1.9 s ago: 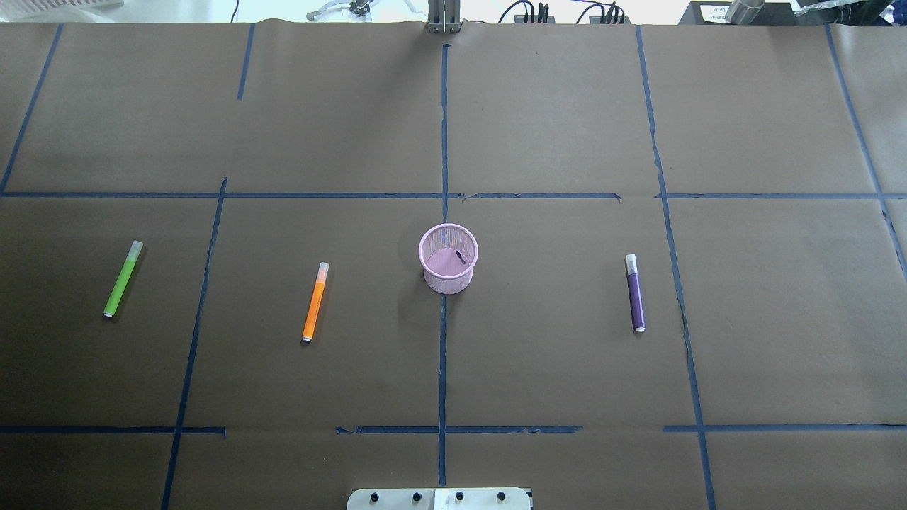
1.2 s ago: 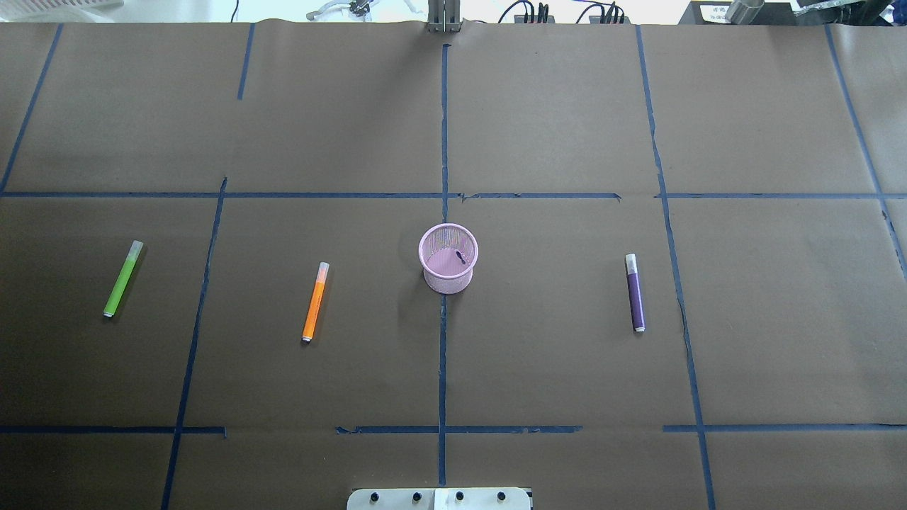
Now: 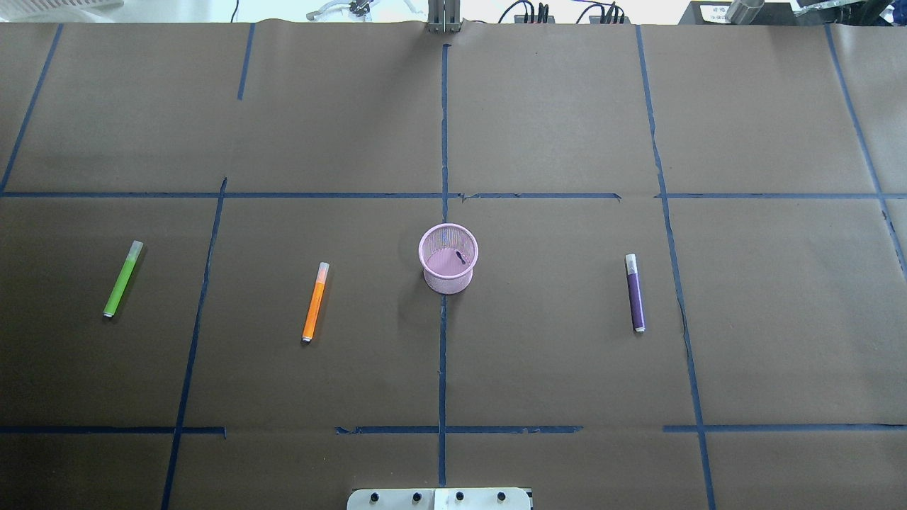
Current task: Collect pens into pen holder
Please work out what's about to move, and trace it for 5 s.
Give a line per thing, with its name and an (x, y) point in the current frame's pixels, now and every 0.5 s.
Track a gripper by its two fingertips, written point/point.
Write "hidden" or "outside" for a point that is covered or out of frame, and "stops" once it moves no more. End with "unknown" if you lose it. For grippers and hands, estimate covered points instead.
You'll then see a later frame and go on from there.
green pen: (123, 279) (123, 279) (123, 279) (123, 279) (123, 279) (118, 279) (125, 272) (181, 227) (241, 168) (338, 162) (372, 184)
robot's left gripper: outside outside/(42, 249) (70, 235)/(114, 249) (101, 257)/(141, 269) (106, 264)/(137, 273) (116, 267)/(131, 272) (125, 263)/(132, 266) (183, 214)/(190, 217) (246, 153)/(254, 156) (333, 148)/(343, 150) (382, 180)/(392, 181)

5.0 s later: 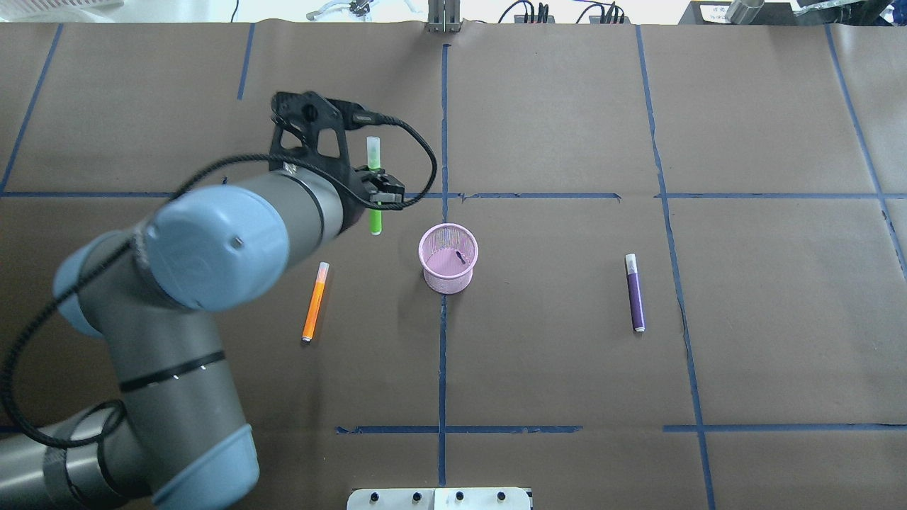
green pen: (374, 186) (420, 203) (438, 227) (439, 243) (442, 256) stops
robot's left gripper: (385, 180)/(396, 182) (425, 195)/(436, 195) (429, 208)/(447, 209) (419, 207)/(472, 209) (408, 172)/(467, 178) (366, 164)/(421, 172) (355, 167)/(409, 175) stops

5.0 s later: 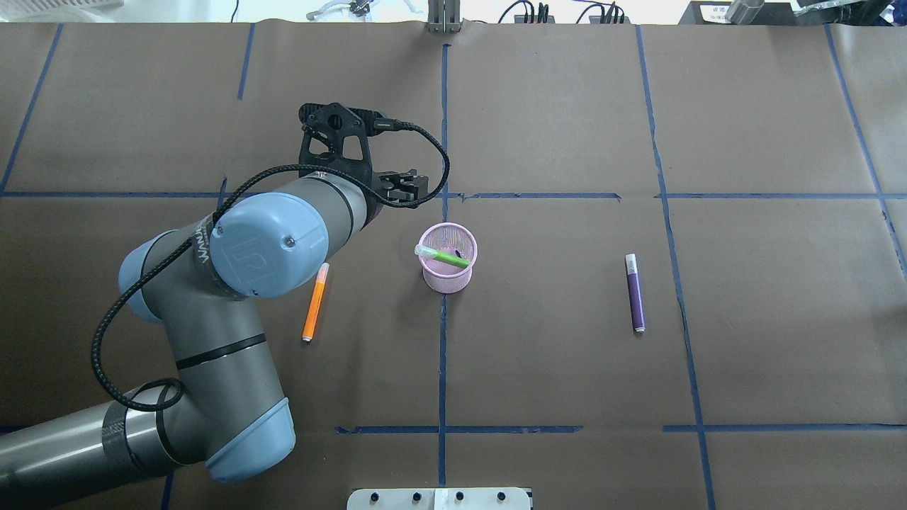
yellow pen: hidden hidden hidden (887, 214) (803, 184) (636, 174) (515, 191) (472, 215) (459, 221) (453, 221) (452, 233)
robot's left gripper: (357, 169)/(412, 177) (358, 169)/(412, 176) (358, 168)/(412, 176) (357, 169)/(411, 177) (357, 170)/(411, 177) (338, 174)/(391, 182) (295, 174)/(345, 184) (281, 190)/(330, 202) (280, 234)/(328, 247) (276, 253)/(325, 268) (279, 254)/(327, 270)
robot's right gripper: outside outside outside (876, 217)/(884, 214) (721, 172)/(730, 169) (591, 162)/(600, 159) (500, 195)/(511, 193) (457, 218)/(469, 216) (448, 217)/(460, 216) (445, 214)/(457, 213) (447, 219)/(464, 216)

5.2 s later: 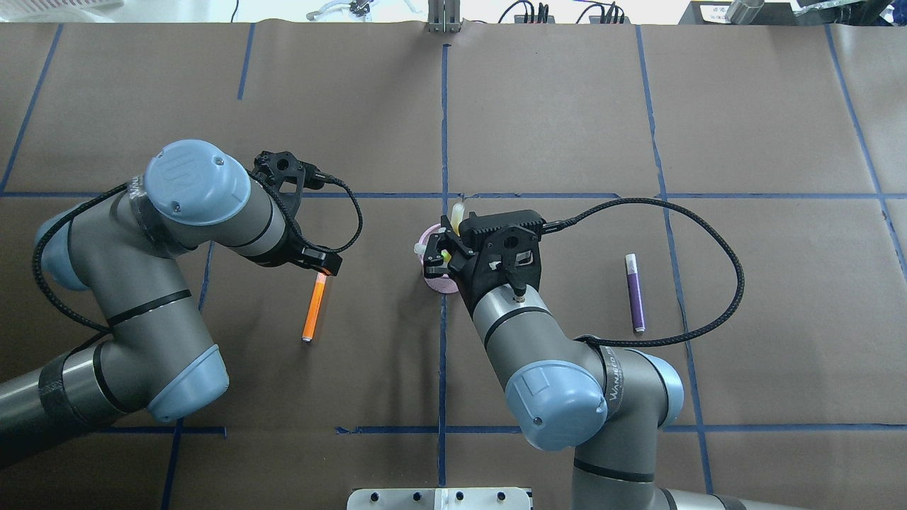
orange pen: (315, 302) (315, 302) (315, 302) (315, 302) (315, 302) (314, 301) (313, 300) (322, 275) (349, 219) (392, 183) (435, 193)
robot's left gripper: (280, 254)/(329, 270) (286, 263)/(333, 277) (295, 281)/(339, 291) (304, 282)/(343, 291) (310, 283)/(340, 289) (310, 286)/(336, 292) (315, 287)/(325, 289) (325, 258)/(335, 260) (344, 202)/(354, 204) (386, 157)/(397, 157) (433, 177)/(444, 178)
robot's right gripper: (441, 223)/(475, 218) (432, 225)/(492, 215) (502, 186)/(562, 182) (570, 185)/(629, 189) (604, 215)/(663, 218) (619, 228)/(680, 228) (621, 237)/(680, 235) (633, 254)/(691, 251) (634, 269)/(690, 264) (628, 267)/(683, 263) (624, 265)/(677, 260)

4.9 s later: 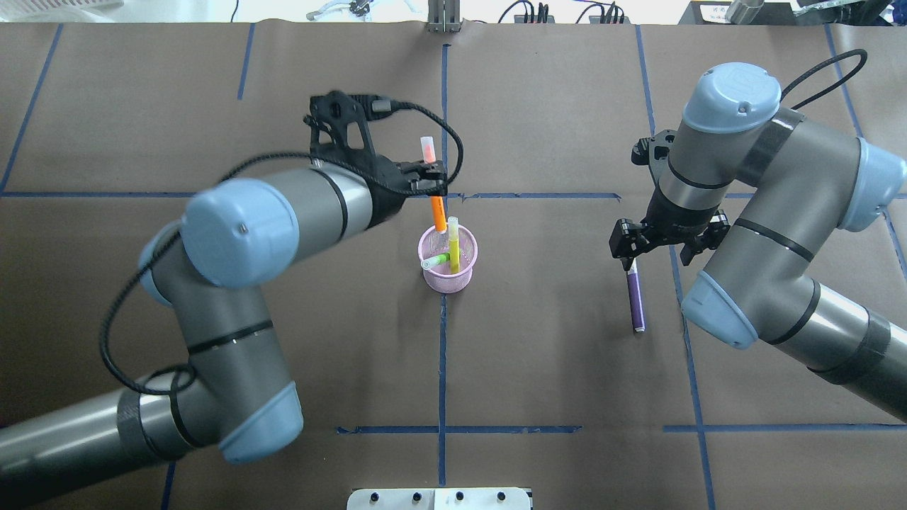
orange pen: (434, 184) (438, 215) (442, 230) (446, 239) (449, 246) stops
robot's left gripper: (426, 168)/(437, 168) (433, 199)/(444, 200) (436, 216)/(447, 217) (426, 212)/(462, 216) (407, 173)/(456, 180) (370, 155)/(417, 165) (361, 157)/(408, 166) stops
robot's right gripper: (626, 266)/(680, 261) (621, 264)/(673, 259) (621, 264)/(673, 259) (620, 265)/(673, 260) (619, 271)/(671, 266) (607, 273)/(657, 267) (610, 276)/(656, 272) (612, 276)/(657, 275) (613, 282)/(657, 282) (616, 289)/(650, 288) (630, 287)/(639, 287)

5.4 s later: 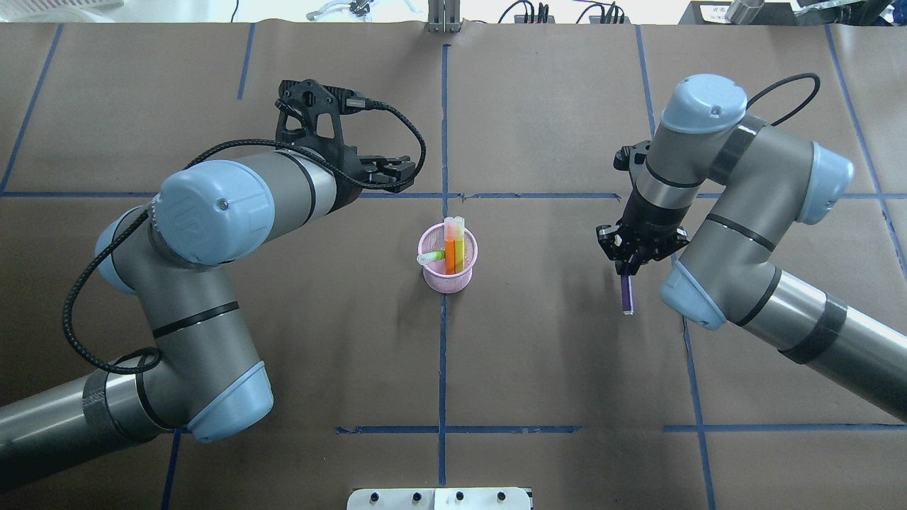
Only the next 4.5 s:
purple pen: (625, 275) (591, 236) (557, 197) hidden (456, 222) hidden (453, 246) stops
robot's left gripper: (358, 154)/(406, 164) (342, 158)/(389, 171) (276, 148)/(322, 160) (175, 149)/(222, 155) (122, 145)/(170, 155) (111, 148)/(159, 159) (85, 163)/(133, 176) (23, 159)/(73, 175) outside outside
robot's right gripper: (619, 269)/(629, 269) (596, 217)/(607, 217) (529, 197)/(540, 199) (469, 212)/(481, 214) (447, 216)/(458, 217) (450, 222)/(467, 224) (458, 236)/(509, 242) (562, 191)/(623, 196) (743, 148)/(804, 146) outside

